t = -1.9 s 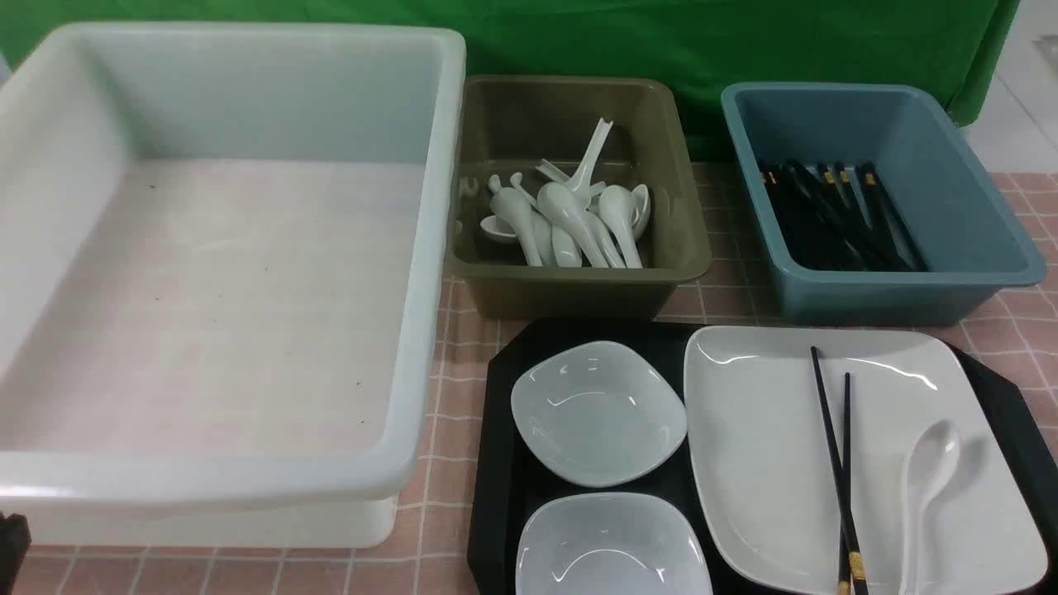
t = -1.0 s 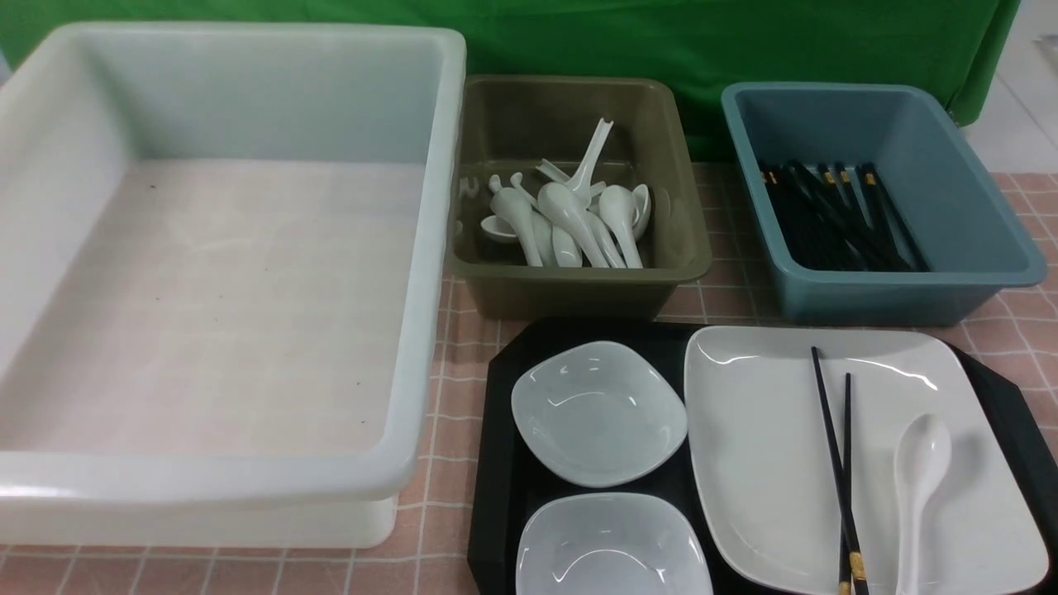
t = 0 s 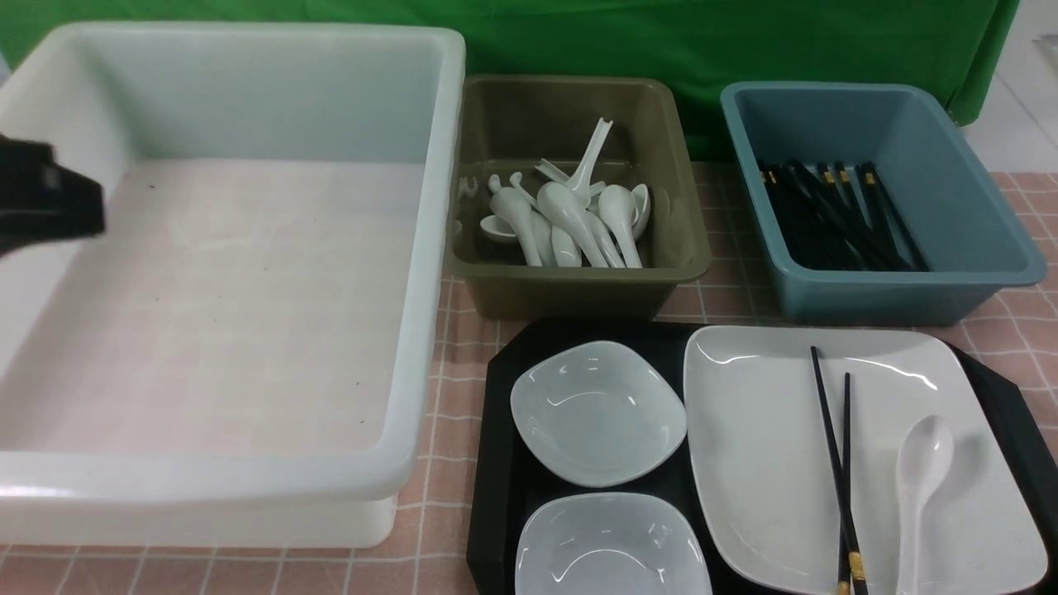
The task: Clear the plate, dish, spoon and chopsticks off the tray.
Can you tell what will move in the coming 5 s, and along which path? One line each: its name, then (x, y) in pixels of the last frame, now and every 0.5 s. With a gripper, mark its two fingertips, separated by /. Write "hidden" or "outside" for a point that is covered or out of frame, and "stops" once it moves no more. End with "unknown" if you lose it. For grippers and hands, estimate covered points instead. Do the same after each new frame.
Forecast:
white soup spoon: (919, 497) (919, 497) (919, 497) (927, 449) (936, 400) (784, 313) (632, 226) (610, 215) (610, 215) (610, 215) hidden
pair of black chopsticks: (843, 481) (843, 481) (843, 481) (843, 481) (843, 481) (843, 481) (843, 481) (844, 481) (846, 481) (856, 484) (947, 426)
robot's left gripper: (64, 185)/(70, 184) (446, 363)/(446, 363) (753, 330)/(753, 330) (749, 376)/(750, 377) (696, 303)/(697, 304) (454, 85)/(456, 86) (482, 125)/(483, 125) (637, 337)/(638, 338) (692, 483)/(693, 484) (693, 480)/(695, 481) (748, 373)/(750, 374)
robot's right gripper: outside (1033, 514)/(1040, 514) (891, 515)/(969, 519) (890, 535)/(930, 539) (901, 438)/(925, 440) (671, 134)/(689, 137) (623, 145)/(678, 149) (850, 228)/(860, 227) (815, 488)/(893, 485) (842, 507)/(854, 507) (901, 392)/(914, 391)

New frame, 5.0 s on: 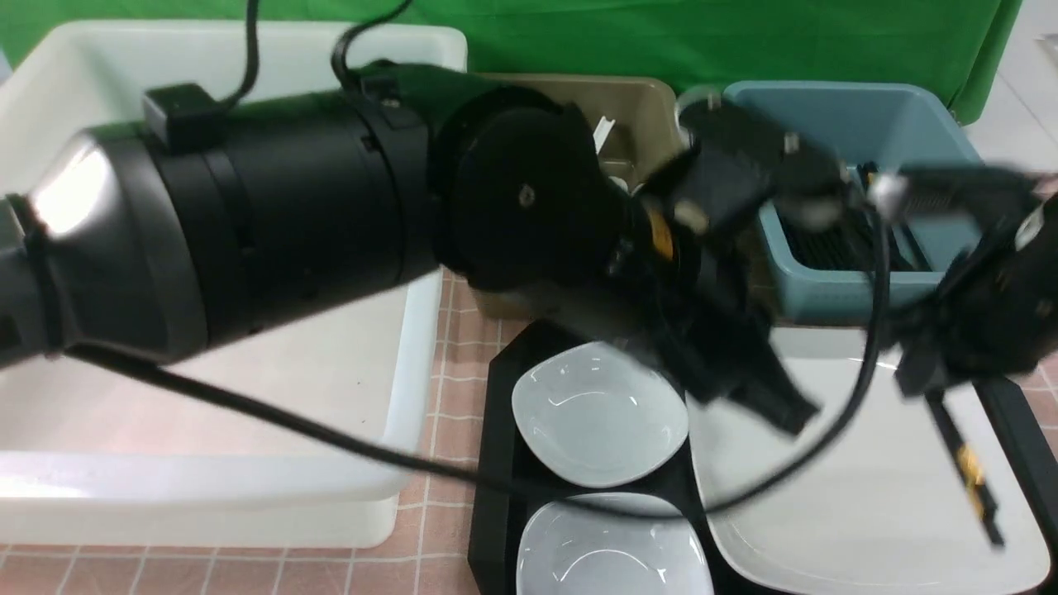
pair of black chopsticks: (947, 426) (946, 112) (904, 187) (888, 217) (888, 217) (888, 217) (888, 217) (888, 217) (888, 217) hidden (888, 217)
small white dish: (613, 564) (613, 564) (613, 564) (613, 564) (613, 564) (613, 564) (613, 564) (610, 569) (666, 504) (306, 121) (282, 311)
robot's left gripper: (748, 373)/(750, 374) (764, 112)/(766, 112) (718, 218)/(720, 219) (576, 356)/(577, 357) (568, 443)/(582, 463) (554, 473)/(590, 527) (546, 513)/(581, 562) (557, 536)/(571, 552) (617, 438)/(620, 440) (227, 106)/(230, 105) (188, 355)/(192, 352)
robot's right gripper: (901, 392)/(914, 391) (927, 101)/(939, 101) (863, 122)/(902, 128) (994, 109)/(998, 109) (1002, 455)/(1006, 453) (957, 495)/(960, 493) (953, 491)/(956, 488) (952, 489)/(955, 486) (976, 410)/(979, 407) (706, 203)/(709, 199) (551, 238)/(554, 235)

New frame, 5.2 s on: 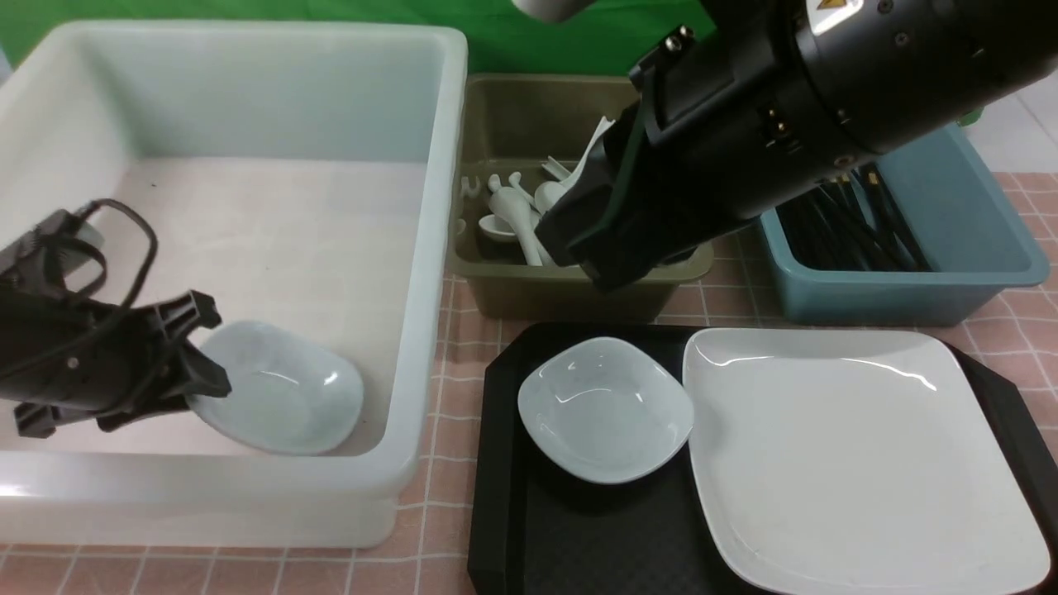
small white dish: (605, 410) (605, 410) (605, 410) (605, 408) (601, 389) (464, 202) (308, 234) (267, 360) (271, 397) (271, 397) hidden
robot's left gripper: (202, 386)/(224, 372) (127, 362)/(190, 343) (569, 302)/(574, 306) (586, 421)/(628, 493) (611, 453)/(628, 484) (595, 260)/(598, 262) (303, 213)/(306, 215) (319, 350)/(327, 355) (307, 259)/(380, 288) (682, 274)/(684, 274) (666, 337)/(717, 355)
robot's right gripper: (549, 236)/(553, 232) (638, 251)/(642, 247) (1033, 287)/(1038, 284) outside (1050, 403)/(1054, 400) (978, 313)/(982, 310) (625, 214)/(628, 211) (569, 206)/(573, 204) (739, 140)/(743, 137) outside outside

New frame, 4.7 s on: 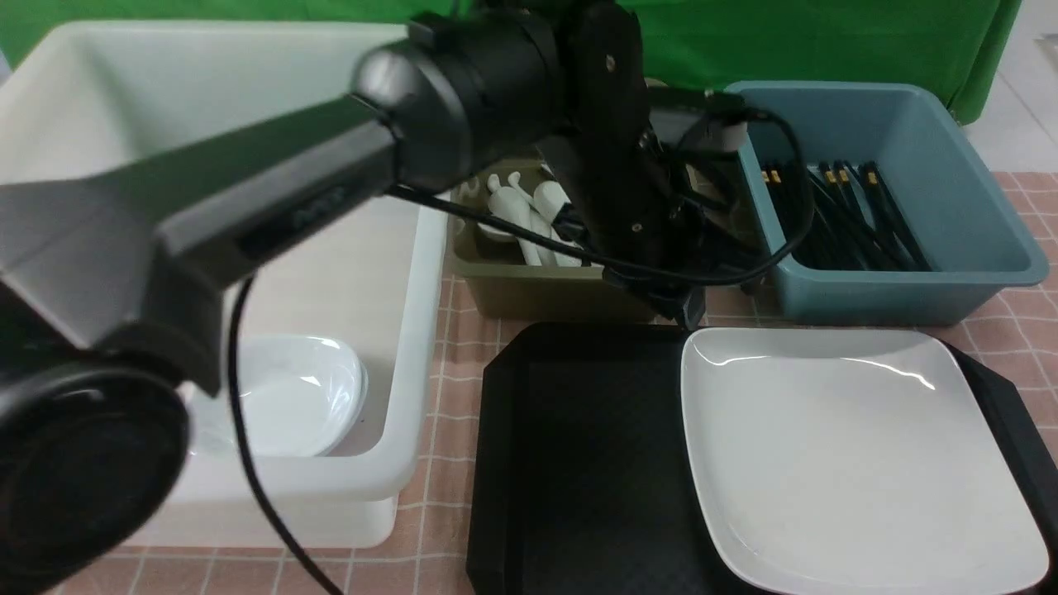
large white square plate: (860, 463) (860, 463) (860, 464) (853, 474) (769, 390) (709, 258) (435, 195) (160, 132) (214, 204) (258, 236) (258, 236)
robot's left gripper: (685, 309)/(701, 314) (684, 355)/(744, 370) (703, 361)/(730, 367) (704, 350)/(713, 352) (715, 213)/(718, 214) outside outside outside (61, 199)/(68, 192) (70, 233)/(118, 203) outside
robot's right gripper: outside outside outside outside outside outside (695, 2)/outside (509, 28)/(513, 26) (470, 39)/(475, 38) (521, 37)/(528, 34) outside

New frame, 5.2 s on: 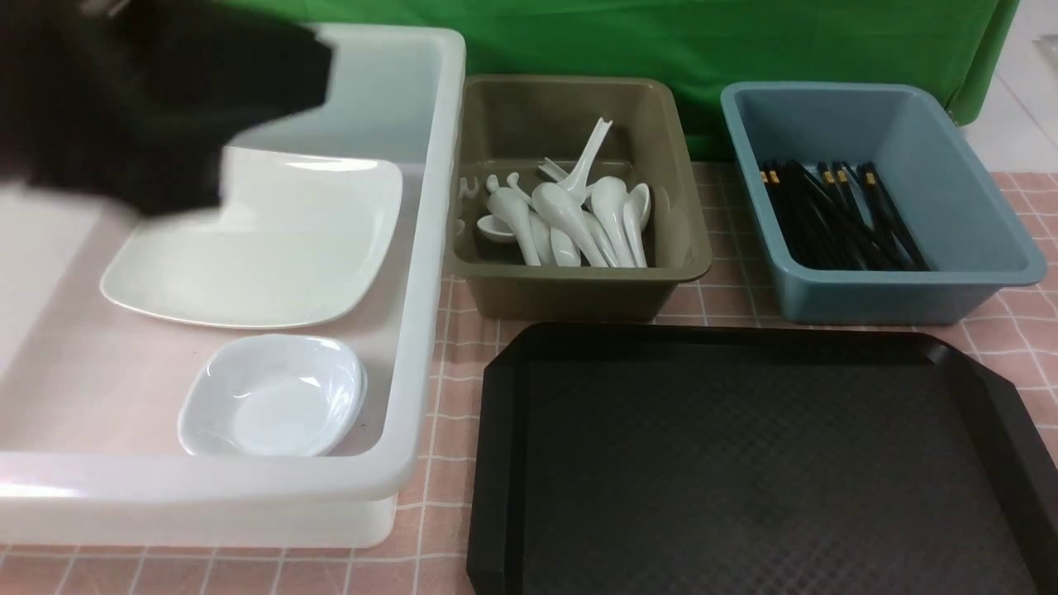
robot's left gripper: (298, 70)/(298, 70) (179, 437)/(180, 438) (169, 429)/(171, 430) (148, 424)/(150, 425) (22, 500)/(25, 500) (34, 520)/(38, 520) stops

